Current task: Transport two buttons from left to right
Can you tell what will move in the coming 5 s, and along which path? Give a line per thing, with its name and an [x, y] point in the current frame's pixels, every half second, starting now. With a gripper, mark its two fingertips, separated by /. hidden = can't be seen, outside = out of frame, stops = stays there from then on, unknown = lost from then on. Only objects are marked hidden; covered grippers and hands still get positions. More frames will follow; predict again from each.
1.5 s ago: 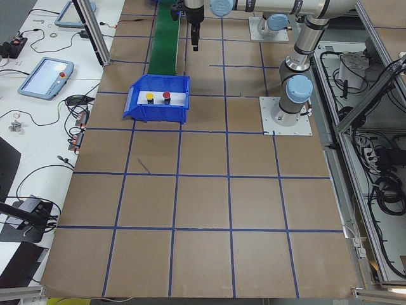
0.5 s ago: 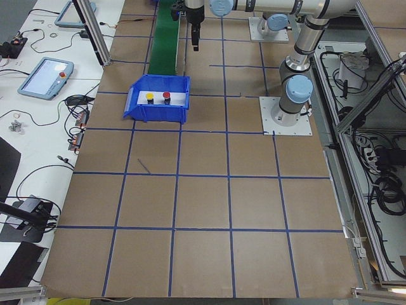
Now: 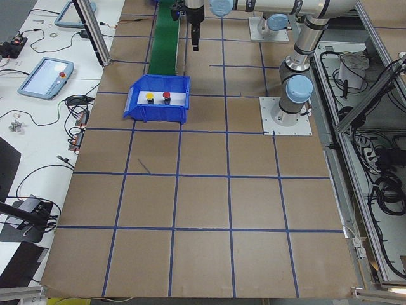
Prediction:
robot's left gripper: [196, 51]/[198, 39] [196, 51]/[198, 39] [196, 51]/[198, 39] [196, 51]/[198, 39] [192, 57]/[193, 45] [177, 78]/[180, 65] [167, 93]/[171, 80] [167, 100]/[171, 88] [167, 102]/[171, 90] [167, 103]/[170, 92] [167, 101]/[169, 94]

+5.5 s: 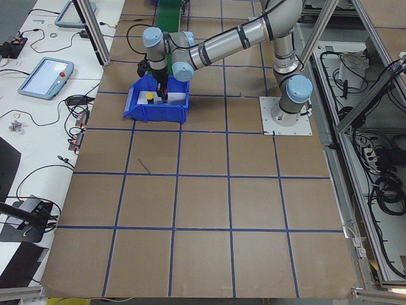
red push button: [164, 95] [160, 78] [158, 67] [158, 62] [160, 65] [162, 67] [162, 67] [162, 67] [163, 66] stops
robot's left gripper: [165, 97]/[166, 92] [160, 81]/[161, 76] [158, 63]/[158, 58] [161, 64]/[161, 59] [165, 68]/[166, 63] [164, 69]/[165, 64] [164, 70]/[164, 65] [164, 71]/[165, 65] [162, 66]/[163, 56] [172, 54]/[173, 43] [196, 54]/[197, 43]

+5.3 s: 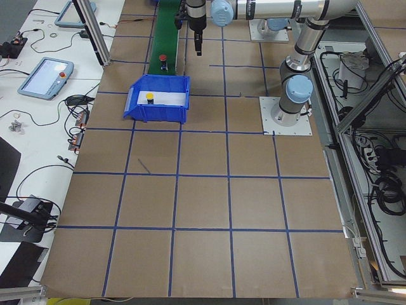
red push button: [164, 62] [164, 61] hidden hidden hidden hidden hidden [164, 51] [165, 50] stops
yellow push button: [150, 99] [150, 99] [150, 99] [150, 99] [149, 99] [149, 97] [148, 96] [150, 75] [157, 66] [162, 62] [162, 67]
robot's left gripper: [200, 55]/[200, 44] [194, 57]/[195, 45] [167, 71]/[168, 59] [158, 91]/[160, 80] [151, 102]/[153, 91] [150, 103]/[152, 93] [148, 98]/[149, 92] [150, 77]/[151, 71] [159, 57]/[159, 51] [164, 65]/[164, 60] [163, 68]/[164, 63]

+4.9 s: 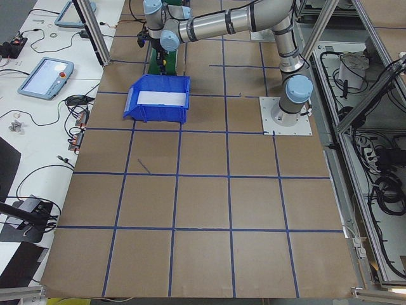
red push button: [165, 47] hidden hidden hidden [166, 41] [166, 40] [166, 39] [166, 37] [166, 36] stops
yellow push button: [162, 67] [162, 67] [162, 68] [163, 67] [163, 65] [163, 64] [163, 62] [163, 61] [164, 59] stops
robot's left gripper: [163, 68]/[164, 63] [162, 69]/[163, 64] [163, 70]/[164, 64] [163, 65]/[164, 55] [177, 61]/[178, 51] [196, 59]/[198, 48] stops

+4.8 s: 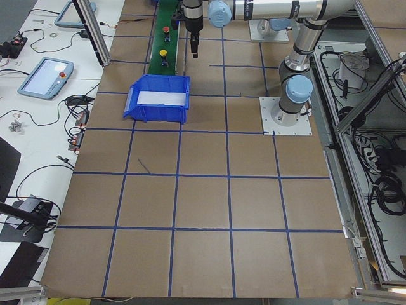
red push button: [166, 34] [167, 33] [167, 31] [167, 30] [167, 29] [167, 28] [167, 27] [168, 25] [168, 24] stops
yellow push button: [164, 57] [164, 56] [164, 54] [164, 53] [164, 51] [165, 50] [165, 48] [165, 47] [165, 46] stops
robot's right gripper: outside outside outside outside outside outside outside outside [172, 3]/outside [173, 3]/outside [174, 6]/outside

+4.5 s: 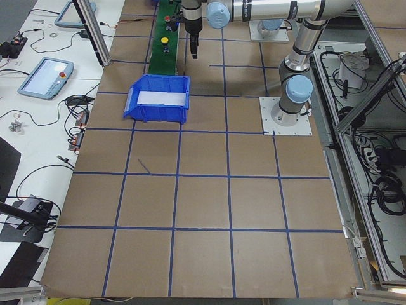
red push button: [168, 23] [168, 22] [168, 21] [168, 19] [169, 18] [169, 17] [169, 16] [169, 15] [169, 14] [168, 8] [166, 3]
yellow push button: [165, 45] [165, 44] [165, 42] [166, 41] [166, 40] [166, 39] [166, 37] [166, 36] [166, 35] stops
robot's right gripper: [173, 3]/outside [174, 6]/outside [173, 6]/outside [173, 6]/outside [173, 7]/outside [171, 10]/[171, 3] [170, 14]/[170, 7] [170, 16]/[171, 9] [172, 15]/[173, 10] [170, 11]/[170, 8] outside

